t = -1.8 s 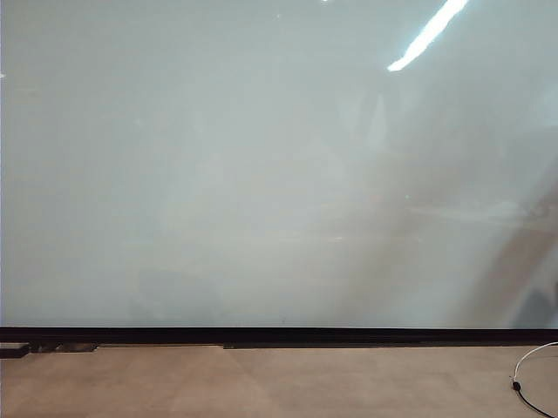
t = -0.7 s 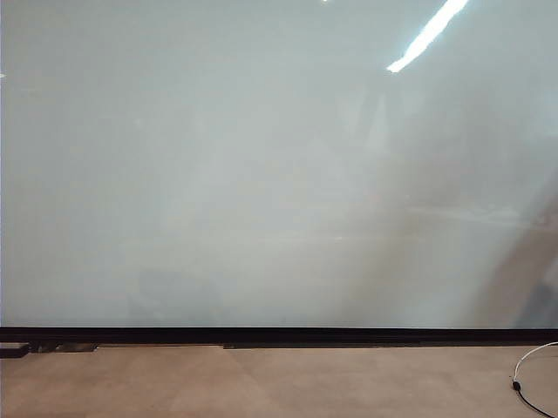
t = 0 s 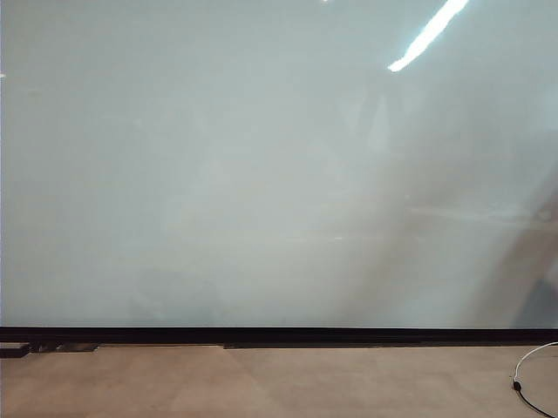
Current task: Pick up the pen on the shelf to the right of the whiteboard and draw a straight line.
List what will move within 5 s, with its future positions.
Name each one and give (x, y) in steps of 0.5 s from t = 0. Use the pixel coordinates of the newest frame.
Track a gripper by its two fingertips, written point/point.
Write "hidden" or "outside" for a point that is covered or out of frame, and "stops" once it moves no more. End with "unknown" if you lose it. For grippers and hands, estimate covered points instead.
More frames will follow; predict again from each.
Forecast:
robot's right gripper: outside outside outside outside outside outside outside outside outside (513, 132)/(521, 132) (315, 167)/(321, 167)

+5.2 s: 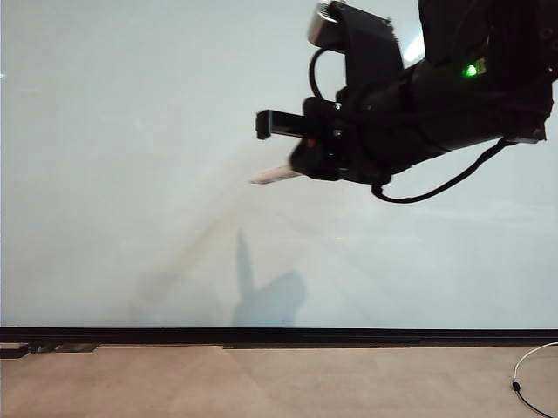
white marker pen: (285, 172) (234, 170) (235, 170) (249, 171) (251, 170) (260, 178) (266, 178) (273, 179) (288, 179) (334, 179) (404, 171)
robot's right gripper: (293, 157)/(300, 158) (242, 158)/(249, 160) (254, 161)/(259, 163) (268, 163)/(273, 164) (264, 165)/(269, 166) (279, 170)/(284, 171) (287, 170)/(291, 171) (296, 171)/(300, 173) (309, 171)/(313, 172) (350, 166)/(354, 167) (417, 147)/(422, 148)

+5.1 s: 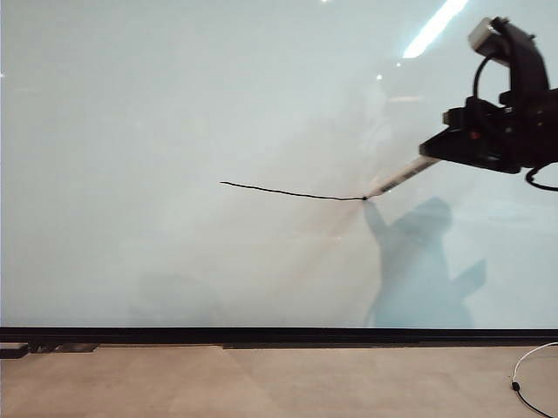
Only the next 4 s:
white marker pen: (412, 170) (401, 176) (431, 160) (493, 131) (538, 124) (555, 137) (555, 166) (555, 183) hidden
robot's right gripper: (430, 143)/(434, 144) (430, 143)/(435, 144) (453, 130)/(458, 131) (505, 90)/(511, 90) outside outside outside outside outside

